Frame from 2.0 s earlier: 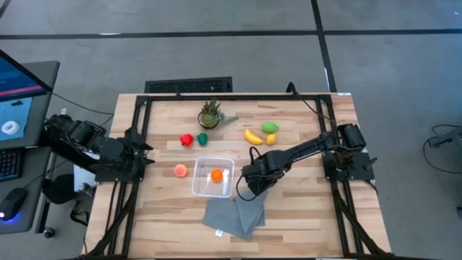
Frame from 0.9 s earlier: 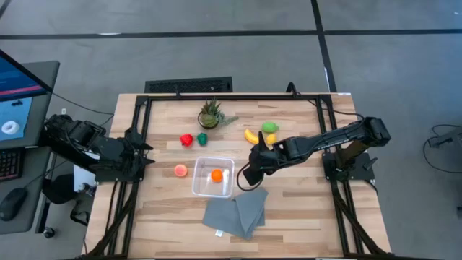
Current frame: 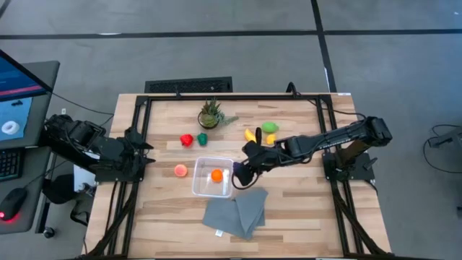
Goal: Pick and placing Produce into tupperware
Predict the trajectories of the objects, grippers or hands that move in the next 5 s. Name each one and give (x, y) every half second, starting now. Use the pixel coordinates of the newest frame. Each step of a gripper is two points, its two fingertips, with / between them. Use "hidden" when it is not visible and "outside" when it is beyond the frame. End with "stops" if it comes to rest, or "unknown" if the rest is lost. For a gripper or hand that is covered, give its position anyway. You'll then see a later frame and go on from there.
purple grapes: (238, 168) (230, 168) (223, 168) (213, 167) (205, 167) (206, 167) (207, 167) (207, 168) (207, 169) (207, 170) (209, 176)
robot's right gripper: (235, 174)/(242, 168) (231, 172)/(237, 166) (222, 176)/(228, 170) (210, 172)/(216, 167) (201, 172)/(207, 167) (203, 171)/(210, 164) (204, 173)/(211, 166) stops

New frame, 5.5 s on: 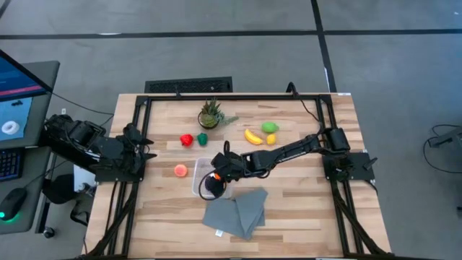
robot's left gripper: (155, 143)/(157, 155) (155, 143)/(157, 155) (156, 142)/(159, 153) (165, 146)/(167, 158) (169, 151)/(173, 162) (179, 160)/(182, 173) (176, 161)/(178, 174) (177, 160)/(179, 175) (178, 159)/(179, 175) (180, 161)/(182, 176) (182, 164)/(183, 180)
robot's right gripper: (207, 182)/(214, 171) (214, 178)/(223, 167) (233, 174)/(243, 163) (257, 172)/(269, 163) (278, 165)/(288, 156) (282, 166)/(292, 157) stops

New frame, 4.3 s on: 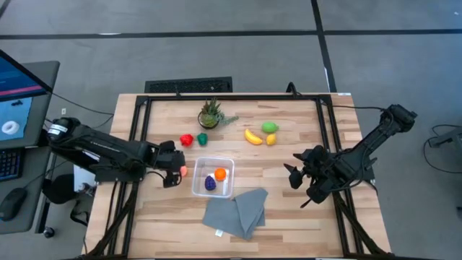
pink peach: (180, 170) hidden hidden hidden hidden (180, 166) (184, 163) (190, 160) (198, 163) (205, 167) (212, 171)
robot's left gripper: (179, 159)/(181, 175) (181, 163)/(182, 179) (182, 165)/(183, 180) (182, 167)/(183, 177) (182, 167)/(183, 177) (181, 164)/(183, 174) (183, 158)/(187, 168) (192, 156)/(194, 166) (201, 160)/(203, 170) (208, 161)/(210, 172) (213, 166)/(213, 177)

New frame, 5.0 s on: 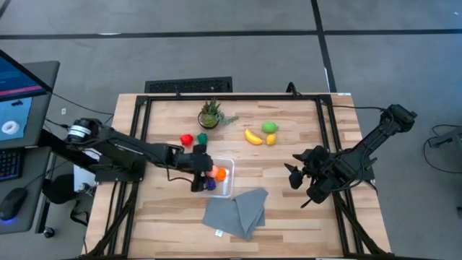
robot's left gripper: (213, 166)/(213, 177) (214, 165)/(214, 176) (211, 164)/(212, 175) (211, 165)/(211, 177) (211, 164)/(211, 178) (209, 158)/(211, 171) (193, 129)/(197, 142) (171, 120)/(177, 132) (162, 118)/(168, 130) stops
robot's right gripper: (285, 164)/(293, 155) (285, 163)/(293, 154) (285, 164)/(293, 155) (285, 164)/(293, 155) (285, 164)/(293, 155) (286, 159)/(295, 151) (278, 144)/(289, 141) (266, 138)/(277, 138) (265, 134)/(276, 133) (269, 134)/(281, 135) (267, 136)/(278, 138)

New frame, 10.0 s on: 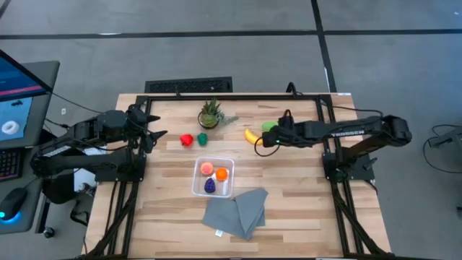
yellow lemon: hidden hidden hidden (260, 143) (252, 149) (243, 161) (234, 171) (230, 171) (225, 171) (222, 171) (220, 170)
robot's right gripper: (271, 136)/(281, 135) (267, 137)/(275, 135) (261, 140)/(269, 137) (254, 148)/(261, 142) (249, 152)/(254, 145) (240, 165)/(244, 157) (231, 178)/(234, 168) (224, 180)/(228, 170) (222, 175)/(227, 165) (222, 174)/(226, 163) (214, 177)/(218, 166)

